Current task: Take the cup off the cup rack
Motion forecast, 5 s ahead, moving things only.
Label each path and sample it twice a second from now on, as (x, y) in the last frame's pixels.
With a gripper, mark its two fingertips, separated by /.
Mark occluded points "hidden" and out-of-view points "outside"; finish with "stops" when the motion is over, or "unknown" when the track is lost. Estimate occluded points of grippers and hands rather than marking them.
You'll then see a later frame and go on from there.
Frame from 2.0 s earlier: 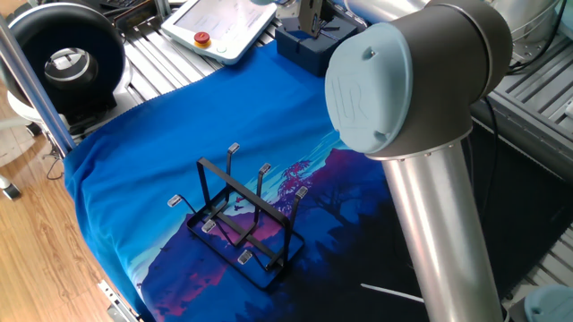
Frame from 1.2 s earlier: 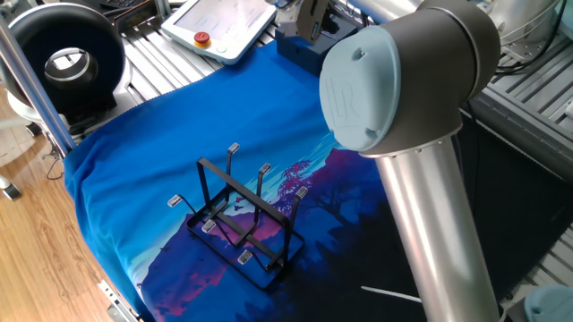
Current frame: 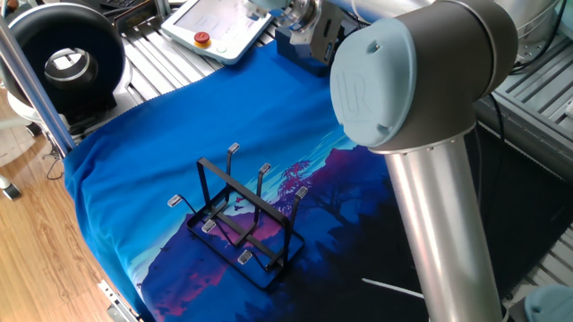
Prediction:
gripper: (348, 54)/(351, 46) (351, 56)/(354, 47) (357, 51)/(358, 48) (359, 46)/(360, 44) (352, 46)/(353, 43) (342, 49)/(343, 46) (336, 50)/(338, 48) (323, 71)/(327, 63) (324, 78)/(331, 61) (324, 81)/(331, 64) (329, 77)/(332, 68)

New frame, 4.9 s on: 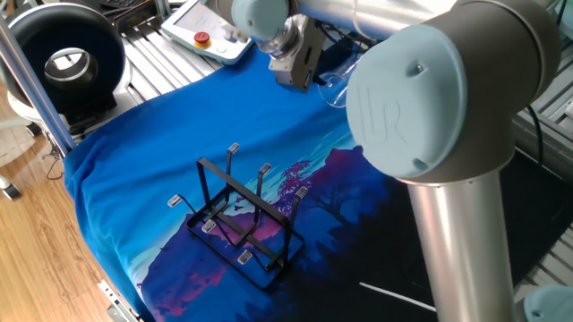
clear glass cup: (352, 75) (352, 71) (353, 60) (356, 55) (365, 45) (374, 42) (382, 41) hidden hidden hidden hidden
gripper: (326, 80)/(329, 71) (332, 71)/(335, 62) (337, 59)/(339, 50) (342, 47)/(344, 38) (356, 32)/(357, 23) (367, 25)/(368, 16) (378, 31)/(379, 23) (387, 34)/(390, 19) (395, 35)/(397, 27) (406, 30)/(407, 23) (402, 14)/(403, 7)

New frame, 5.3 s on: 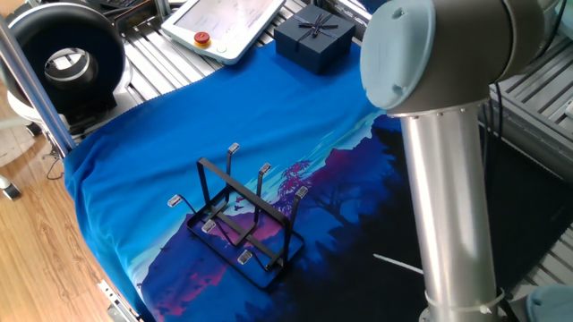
gripper: (399, 11)/(399, 4) (383, 13)/(384, 6) (375, 34)/(377, 29) (374, 33)/(377, 28) (374, 33)/(376, 28) (374, 33)/(377, 28) (356, 30)/(360, 25) (312, 27)/(317, 23) (313, 33)/(318, 29) (303, 37)/(309, 33) (299, 38)/(305, 35)

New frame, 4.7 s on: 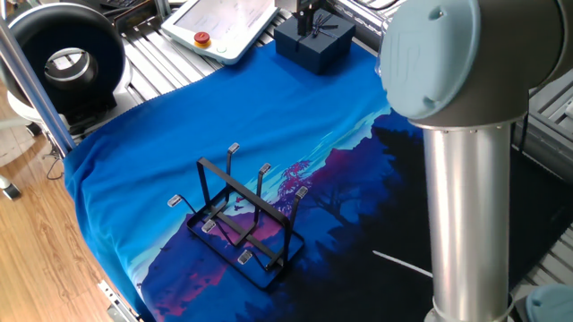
gripper: (301, 37)/(307, 33) (298, 42)/(305, 39) (298, 66)/(305, 62) (308, 71)/(315, 68) (319, 63)/(326, 58) (312, 64)/(322, 57) (311, 66)/(324, 58) (305, 93)/(321, 84) (310, 107)/(326, 97) (315, 101)/(326, 94) (315, 100)/(323, 95)

